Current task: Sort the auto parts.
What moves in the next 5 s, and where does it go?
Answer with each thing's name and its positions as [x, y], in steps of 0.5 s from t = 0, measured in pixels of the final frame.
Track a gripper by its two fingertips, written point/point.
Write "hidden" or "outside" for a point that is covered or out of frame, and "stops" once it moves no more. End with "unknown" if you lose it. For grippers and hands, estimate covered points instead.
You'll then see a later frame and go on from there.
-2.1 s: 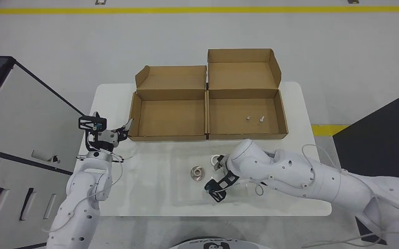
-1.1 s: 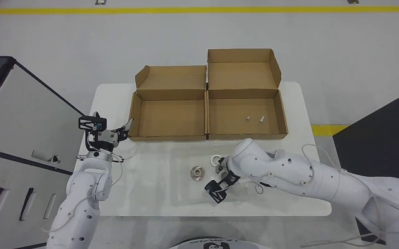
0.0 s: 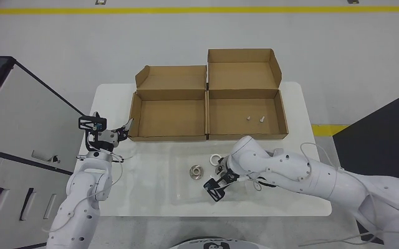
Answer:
silver metal bearing ring: hidden hidden hidden hidden hidden [224, 169] [224, 164] hidden hidden [237, 152] [245, 150]
right gripper: [216, 172]/[225, 178] [216, 172]/[224, 178] [217, 172]/[224, 177] [218, 172]/[222, 175] [219, 171]/[222, 174] [221, 166]/[224, 169] [221, 161]/[224, 164] [223, 156]/[226, 160] [227, 150]/[230, 154] [235, 144]/[238, 149] [244, 139]/[246, 145]

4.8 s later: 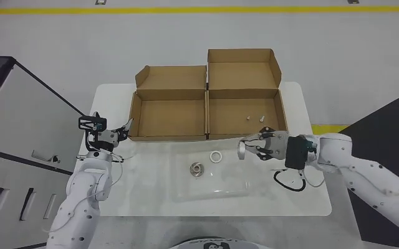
silver metal bearing ring: [241, 150] [250, 149] [247, 148] [241, 146] [236, 145] [240, 142] [246, 138] [249, 139] [254, 146] [259, 152] [268, 155]
right gripper: [241, 141]/[243, 146] [248, 137]/[251, 144] [244, 133]/[249, 142] [238, 130]/[244, 139] [232, 126]/[239, 137] [236, 122]/[243, 132] [244, 118]/[249, 128] [248, 117]/[252, 129] [255, 123]/[257, 134] [262, 128]/[262, 140] [273, 130]/[272, 143]

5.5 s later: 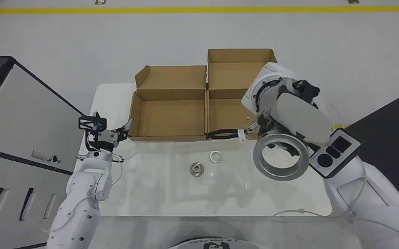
silver metal bearing ring: [281, 156] [260, 143] [274, 145] [296, 147] [295, 141] [269, 101] [179, 43] [170, 75] [175, 102] [178, 110] hidden
right gripper: [287, 129]/[284, 143] [267, 120]/[262, 130] [283, 119]/[277, 130] [305, 120]/[299, 132] [305, 114]/[299, 126] [279, 74]/[274, 87] [179, 23]/[182, 34] [167, 66]/[170, 72] [171, 96]/[175, 100] [179, 106]/[183, 110] [187, 111]/[191, 114]

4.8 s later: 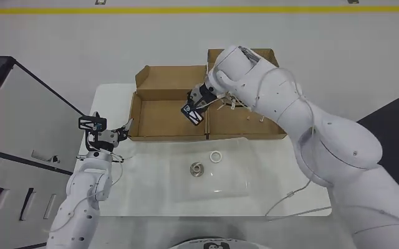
right gripper: [186, 110]/[190, 113] [188, 112]/[191, 115] [189, 115]/[193, 118] [189, 116]/[193, 120] [188, 117]/[191, 121] [186, 118]/[190, 122] [186, 119]/[190, 123] [187, 120]/[190, 123] stops

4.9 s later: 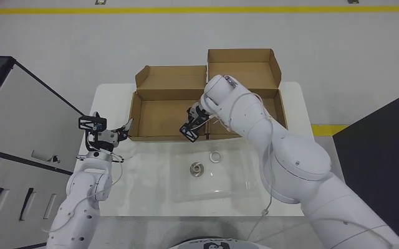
left gripper: [96, 112]/[132, 119] [96, 112]/[132, 119] [96, 112]/[132, 119] [96, 112]/[132, 119] [96, 112]/[132, 119] [96, 112]/[132, 119] [96, 112]/[132, 119] [96, 112]/[132, 119] [96, 112]/[132, 119] [96, 112]/[132, 119] [102, 107]/[139, 117]
right gripper: [188, 122]/[191, 125] [182, 111]/[195, 124] [176, 97]/[196, 120] [172, 78]/[191, 103] [173, 67]/[188, 93] [181, 75]/[192, 102] [218, 92]/[217, 121] [272, 108]/[252, 137] [312, 119]/[280, 147] stops

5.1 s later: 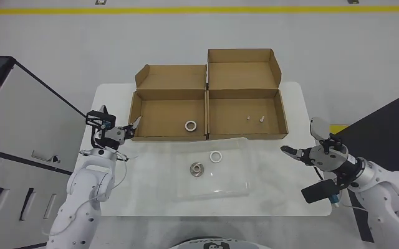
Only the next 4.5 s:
left gripper: [104, 105]/[140, 116] [144, 108]/[168, 134] [169, 113]/[182, 145] [181, 118]/[186, 151] [181, 118]/[186, 152] [186, 122]/[189, 156] [196, 132]/[195, 165] [200, 146]/[197, 176] [197, 150]/[193, 180] [197, 153]/[194, 180]

